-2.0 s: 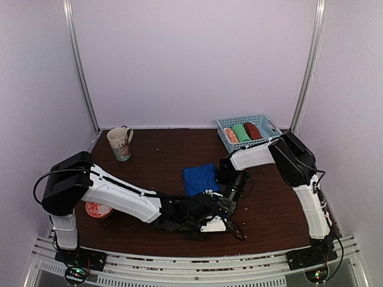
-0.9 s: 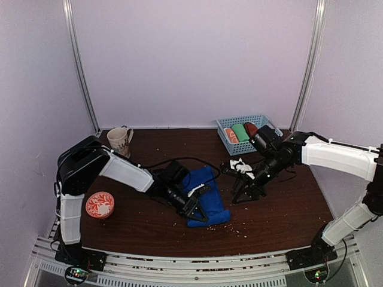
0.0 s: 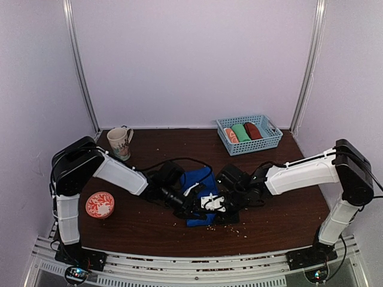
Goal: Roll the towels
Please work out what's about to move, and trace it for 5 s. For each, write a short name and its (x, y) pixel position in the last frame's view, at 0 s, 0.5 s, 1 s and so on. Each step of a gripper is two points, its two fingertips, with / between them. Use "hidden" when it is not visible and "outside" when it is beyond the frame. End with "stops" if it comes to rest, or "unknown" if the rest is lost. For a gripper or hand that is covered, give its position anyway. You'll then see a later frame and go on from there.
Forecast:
robot's left gripper: (205, 219)/(205, 219) (194, 215)/(197, 214) (190, 206)/(194, 213) (198, 221)/(199, 231) (202, 225)/(202, 226) (205, 227)/(206, 228) (204, 219)/(204, 219) (204, 220)/(204, 219) (204, 220)/(204, 220) (195, 199)/(197, 201) (176, 176)/(193, 191)
robot's right gripper: (213, 223)/(213, 216) (210, 228)/(209, 226) (207, 227)/(207, 226) (209, 227)/(209, 227) (211, 227)/(210, 226) (232, 163)/(234, 158) (233, 164)/(234, 152) (219, 221)/(217, 208) (214, 223)/(212, 215) (215, 221)/(214, 218) (215, 215)/(215, 215)

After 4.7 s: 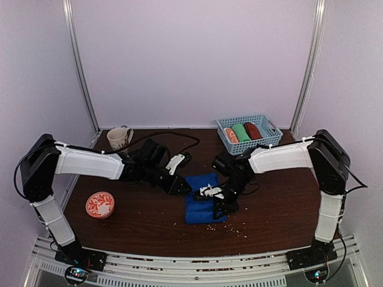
blue towel: (203, 199) (205, 198) (205, 197) (205, 197) (206, 199) (207, 205) (209, 208) stops
robot's left gripper: (188, 188)/(191, 191) (174, 172)/(189, 185) (197, 193)/(203, 210) (205, 211)/(207, 222) (207, 215)/(207, 216) (209, 224)/(209, 225) (211, 220)/(211, 220) (212, 220)/(212, 220) (212, 220)/(212, 220) (198, 195)/(202, 199) (205, 200)/(208, 213)
robot's right gripper: (215, 218)/(215, 216) (216, 216)/(216, 215) (216, 216)/(216, 216) (216, 216)/(216, 216) (217, 214)/(218, 213) (232, 159)/(236, 143) (243, 149)/(244, 132) (231, 224)/(229, 210) (218, 227)/(216, 216) (219, 229)/(218, 225) (216, 221)/(216, 219)

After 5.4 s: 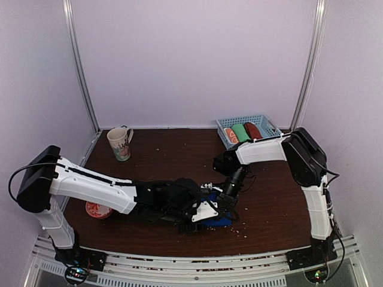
robot's left gripper: (205, 213)/(206, 227) (206, 214)/(206, 226) (207, 218)/(207, 222) (208, 221)/(209, 225) (211, 224)/(211, 227) (212, 223)/(213, 226) (209, 221)/(209, 221) (208, 222)/(209, 222) (206, 220)/(207, 221) (187, 190)/(193, 193) (199, 199)/(204, 212)
robot's right gripper: (216, 220)/(216, 219) (216, 221)/(216, 220) (218, 219)/(217, 216) (212, 203)/(213, 202) (213, 203)/(214, 202) (214, 178)/(215, 176) (241, 187)/(237, 174) (221, 221)/(217, 209) (212, 222)/(211, 218) (210, 222)/(209, 219) (211, 219)/(210, 218)

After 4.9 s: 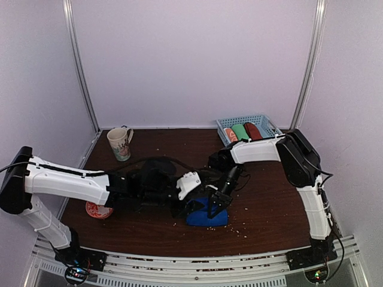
robot's left gripper: (197, 192)/(203, 205) (207, 214)/(208, 227) (205, 213)/(206, 225) (206, 215)/(207, 222) (207, 212)/(209, 217) (206, 208)/(207, 209) (206, 209)/(208, 210) (203, 206)/(206, 210) (186, 188)/(191, 194) (199, 182)/(204, 196) (198, 211)/(200, 225)
robot's right gripper: (210, 218)/(210, 217) (211, 219)/(211, 218) (211, 219)/(211, 218) (214, 215)/(213, 212) (227, 150)/(226, 141) (224, 210)/(221, 197) (216, 214)/(214, 198) (212, 213)/(211, 207) (212, 222)/(211, 217) (209, 219)/(209, 216) (209, 219)/(209, 216)

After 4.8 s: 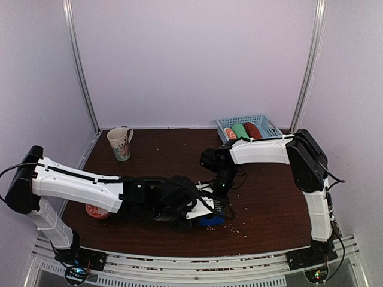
blue towel: (203, 217) hidden (204, 216) (208, 210) (212, 211) (215, 215) (214, 215) (214, 217) (213, 218) (211, 219) (206, 220)
robot's left gripper: (197, 205)/(199, 220) (196, 212)/(197, 226) (197, 214)/(198, 221) (203, 210)/(204, 215) (206, 210)/(207, 213) (209, 217)/(210, 219) (208, 218)/(209, 220) (207, 219)/(208, 220) (207, 219)/(208, 221) (205, 219)/(206, 221) (198, 212)/(202, 218)
robot's right gripper: (209, 219)/(209, 216) (209, 219)/(209, 217) (211, 217)/(211, 211) (237, 160)/(237, 153) (238, 168)/(236, 160) (233, 161)/(232, 150) (224, 157)/(221, 143) (219, 224)/(215, 209) (216, 226)/(214, 210) (211, 226)/(210, 213) (204, 225)/(202, 215)

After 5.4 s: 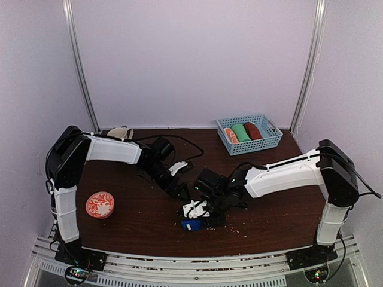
blue towel: (202, 221) (222, 197) (243, 145) (254, 136) (265, 126) (268, 130) hidden hidden hidden hidden hidden
robot's left gripper: (178, 193)/(190, 200) (171, 135)/(188, 145) (169, 133)/(186, 145) (170, 134)/(187, 146) (172, 135)/(188, 147) (172, 136)/(188, 147) (172, 136)/(188, 148) (173, 138)/(189, 149) stops
robot's right gripper: (204, 225)/(202, 217) (222, 199)/(223, 192) (242, 135)/(246, 130) (256, 116)/(261, 114) (261, 118)/(266, 116) (265, 129)/(270, 126) (262, 134)/(267, 132) (262, 136)/(271, 134) (264, 137)/(274, 134) (266, 137)/(276, 133) (267, 136)/(277, 133)

